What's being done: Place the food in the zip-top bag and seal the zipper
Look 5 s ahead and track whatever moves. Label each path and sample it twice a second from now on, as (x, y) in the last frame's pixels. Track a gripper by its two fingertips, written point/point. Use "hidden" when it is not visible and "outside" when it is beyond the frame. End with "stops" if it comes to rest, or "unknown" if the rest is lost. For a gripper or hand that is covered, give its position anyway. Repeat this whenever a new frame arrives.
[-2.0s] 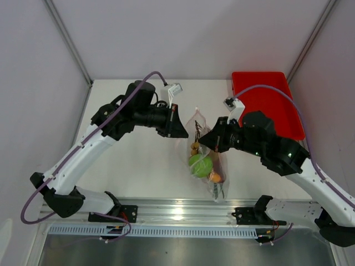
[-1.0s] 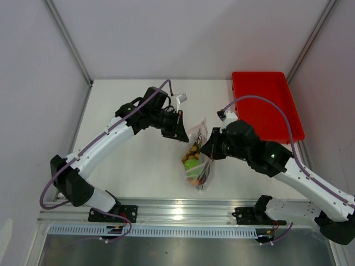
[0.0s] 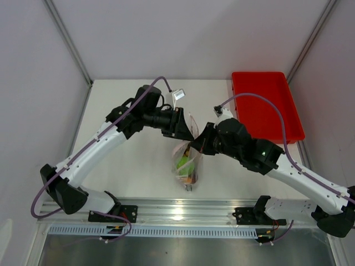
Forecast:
clear zip-top bag of food: (187, 157) (189, 156) (189, 155) (190, 155) (189, 159) (185, 167) (184, 173) (186, 174) (186, 176) (185, 177) (188, 174)
robot's left gripper: (190, 139)/(194, 139) (185, 144)/(193, 147) (186, 150)/(195, 155) (187, 151)/(187, 151) (186, 151)/(186, 151) (181, 155)/(181, 155) (178, 163)/(178, 163) (179, 163)/(179, 163) (184, 163)/(184, 163) (187, 158)/(193, 166) (182, 157)/(197, 168)
robot's right gripper: (191, 143)/(191, 143) (189, 142)/(189, 142) (188, 141)/(188, 141) (187, 139)/(188, 140) (202, 119)/(219, 127) (205, 139)/(216, 131) (209, 138)/(212, 133) (195, 139)/(200, 137) (197, 145)/(197, 145) stops

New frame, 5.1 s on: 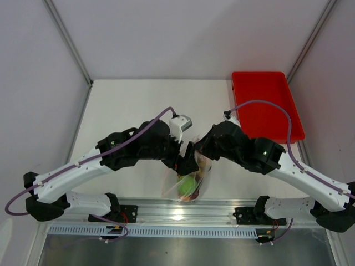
clear zip-top bag of food: (188, 173) (187, 173) (187, 174) (180, 172) (178, 189) (174, 189) (182, 187) (177, 167) (177, 171) (176, 172) (174, 173)
robot's left gripper: (182, 156)/(198, 167) (181, 157)/(198, 168) (186, 163)/(186, 163) (180, 162)/(180, 162) (182, 177)/(182, 177) (181, 179)/(181, 179) (182, 174)/(182, 174) (178, 145)/(186, 153) (182, 142)/(186, 149) (184, 146)/(185, 149) (186, 149)/(186, 149)
robot's right gripper: (193, 146)/(193, 146) (193, 144)/(193, 144) (190, 142)/(193, 145) (210, 131)/(223, 133) (200, 158)/(204, 147) (199, 164)/(198, 158) (193, 160)/(193, 160) (182, 156)/(182, 156) (180, 158)/(180, 158) stops

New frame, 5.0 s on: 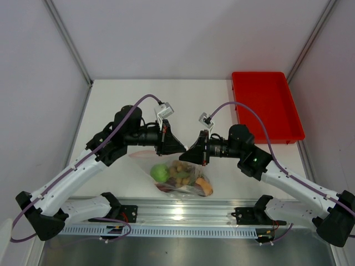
robot's right gripper: (179, 158)/(179, 158) (179, 156)/(179, 156) (178, 156)/(178, 156) (178, 157)/(178, 157) (177, 158)/(177, 158) (177, 157)/(177, 157) (183, 154)/(183, 154) (181, 157)/(182, 156) (181, 164)/(181, 162) (180, 161)/(180, 161) (182, 149)/(182, 149)

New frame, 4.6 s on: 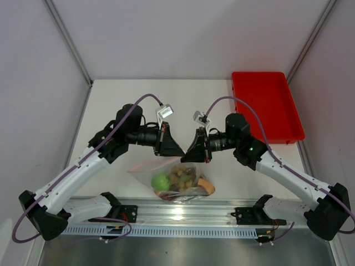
clear zip-top bag of food: (174, 180) (178, 175) (181, 169) (177, 174) (175, 177) (174, 179) (174, 179) (184, 169) (191, 161) (191, 157) (191, 143)
robot's left gripper: (184, 153)/(184, 153) (183, 147)/(183, 147) (174, 155)/(174, 155) (174, 160)/(174, 160) (174, 161)/(174, 161) (174, 161)/(174, 161) (174, 161)/(174, 161) (172, 158)/(172, 158) (163, 157)/(163, 157) (149, 154)/(158, 156) (126, 148)/(144, 150)
robot's right gripper: (180, 160)/(180, 160) (184, 145)/(184, 145) (196, 133)/(196, 133) (192, 145)/(192, 137) (184, 149)/(182, 144) (180, 158)/(179, 154) (177, 157)/(177, 157) (186, 139)/(186, 139) (199, 132)/(199, 132) (200, 132)/(200, 132) (196, 111)/(196, 111)

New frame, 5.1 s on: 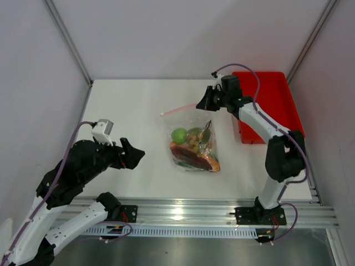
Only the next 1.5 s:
clear zip-top bag of food: (192, 139) (192, 137) (193, 134) (193, 132)
robot's left gripper: (126, 149)/(144, 151) (131, 157)/(147, 159) (145, 157)/(161, 157) (160, 160)/(173, 158)
robot's right gripper: (197, 107)/(197, 107) (200, 108)/(209, 110) (205, 116)/(224, 116) (223, 153)/(242, 155)

